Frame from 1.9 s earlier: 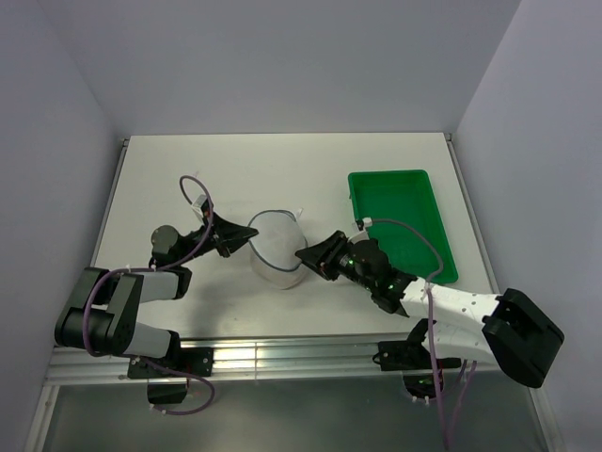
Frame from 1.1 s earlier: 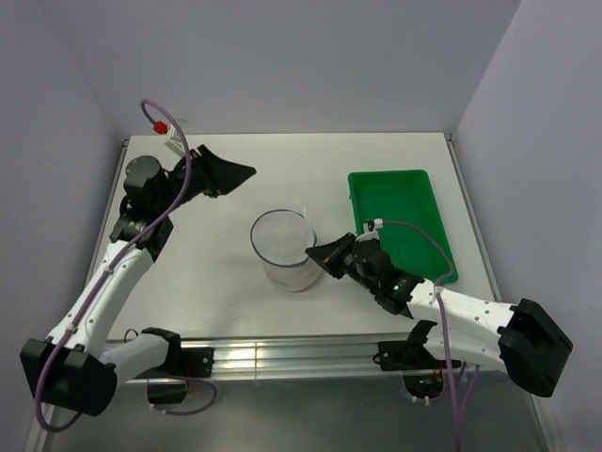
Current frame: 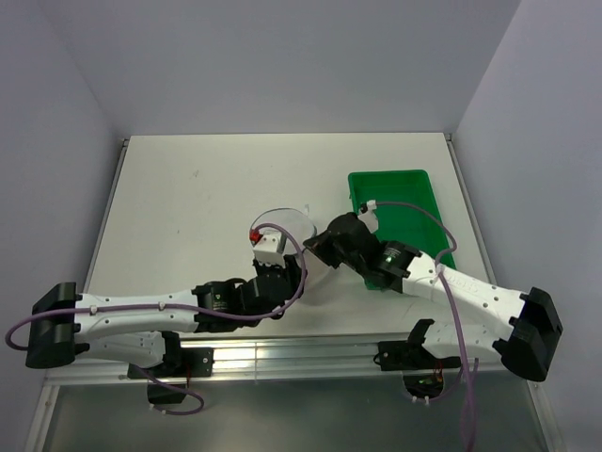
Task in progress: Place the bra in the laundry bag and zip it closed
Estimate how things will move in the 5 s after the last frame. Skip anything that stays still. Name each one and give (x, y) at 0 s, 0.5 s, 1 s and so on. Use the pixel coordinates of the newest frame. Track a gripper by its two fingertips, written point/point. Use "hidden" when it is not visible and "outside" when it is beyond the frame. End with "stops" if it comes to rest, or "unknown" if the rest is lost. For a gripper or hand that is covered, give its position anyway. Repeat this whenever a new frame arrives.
white mesh laundry bag: (289, 250) (296, 253) (299, 253) (299, 253) (299, 258) (301, 261) (301, 259) (303, 261) (309, 262) stops
robot's left gripper: (291, 268)/(305, 270) (296, 260)/(312, 262) (300, 259)/(313, 260) (305, 256)/(312, 257) (300, 257)/(301, 257) (285, 261)/(288, 262) (295, 270)/(296, 271) (303, 278)/(312, 281) (303, 278)/(311, 280) (306, 281)/(313, 283) (308, 283)/(316, 286)
robot's right gripper: (306, 243)/(306, 243) (309, 248)/(309, 248) (312, 248)/(312, 248) (310, 249)/(310, 249) (305, 248)/(305, 248) (312, 252)/(312, 252) (319, 255)/(319, 255) (311, 248)/(329, 260) (331, 246)/(349, 258) (331, 239)/(349, 248) (331, 241)/(350, 247)

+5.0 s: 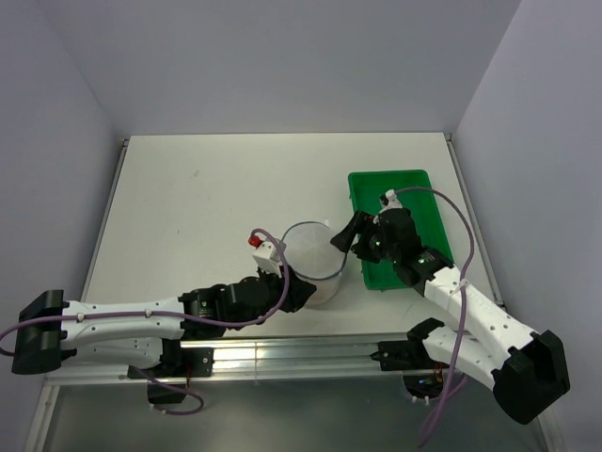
white mesh laundry bag: (313, 263) (315, 266) (331, 263) (335, 262) (336, 263) (337, 264) (337, 264) (336, 265) (333, 267) (318, 264) (297, 268)
robot's left gripper: (308, 283)/(315, 286) (316, 291)/(323, 294) (317, 294)/(324, 296) (319, 293)/(330, 296) (327, 284)/(339, 288) (328, 285)/(339, 289) (330, 284)/(340, 287) (334, 283)/(337, 284) (333, 282)/(333, 282) (308, 282)/(308, 282) (287, 280)/(287, 280)
robot's right gripper: (332, 240)/(351, 247) (328, 252)/(333, 254) (339, 249)/(339, 249) (346, 249)/(346, 249) (346, 250)/(346, 250) (345, 250)/(345, 250) (344, 251)/(344, 251) (344, 251)/(344, 251) (344, 252)/(344, 252) (335, 242)/(335, 242) (313, 218)/(325, 225)

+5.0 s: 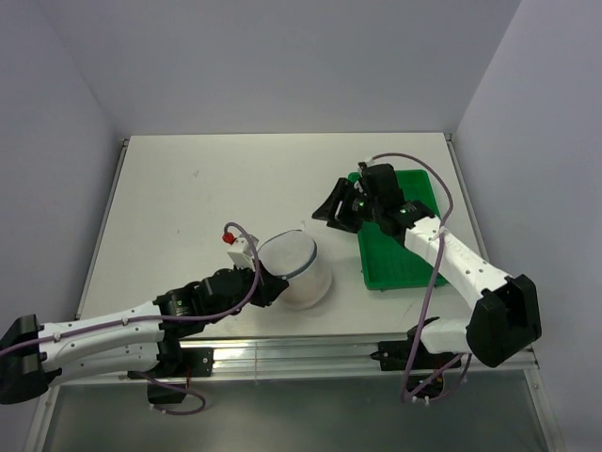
white mesh laundry bag: (295, 268) (308, 266) (309, 266) (309, 265) (292, 246) (269, 243) (268, 253) (280, 254) (280, 252) (289, 243) (266, 245)
robot's left gripper: (287, 282)/(287, 282) (309, 277)/(309, 277) (315, 280)/(315, 280) (314, 282)/(314, 282) (260, 253)/(260, 253) (255, 260)/(255, 260) (284, 277)/(284, 277) (295, 268)/(295, 268) (286, 266)/(286, 266) (259, 259)/(259, 259) (248, 257)/(248, 257)
robot's right gripper: (313, 216)/(327, 224) (314, 252)/(333, 263) (319, 263)/(333, 280) (319, 266)/(319, 266) (301, 225)/(301, 225) (295, 196)/(309, 205) (296, 235)/(312, 244) (286, 257)/(297, 265) (284, 257)/(284, 257) (302, 242)/(302, 242) (300, 209)/(311, 216)

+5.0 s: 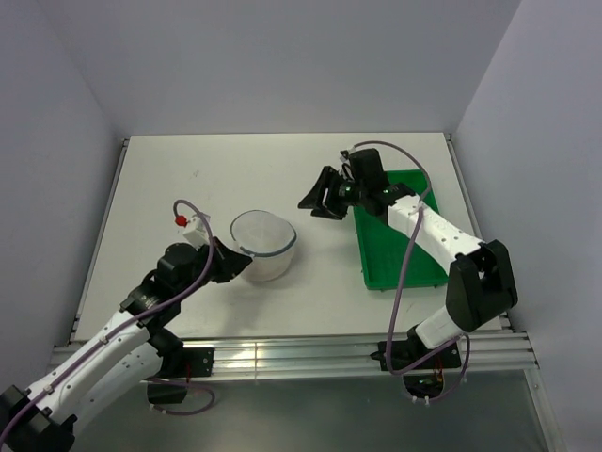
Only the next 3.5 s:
robot's left gripper: (250, 258)/(250, 258) (278, 265)/(278, 265) (283, 264)/(283, 264) (268, 261)/(268, 261) (256, 254)/(256, 254) (241, 247)/(262, 243) (227, 211)/(253, 207) (225, 206)/(253, 203)
robot's right gripper: (299, 206)/(311, 213) (298, 244)/(311, 252) (287, 253)/(294, 258) (287, 244)/(287, 244) (283, 235)/(283, 235) (288, 220)/(307, 230) (318, 197)/(343, 204) (358, 200)/(383, 205)

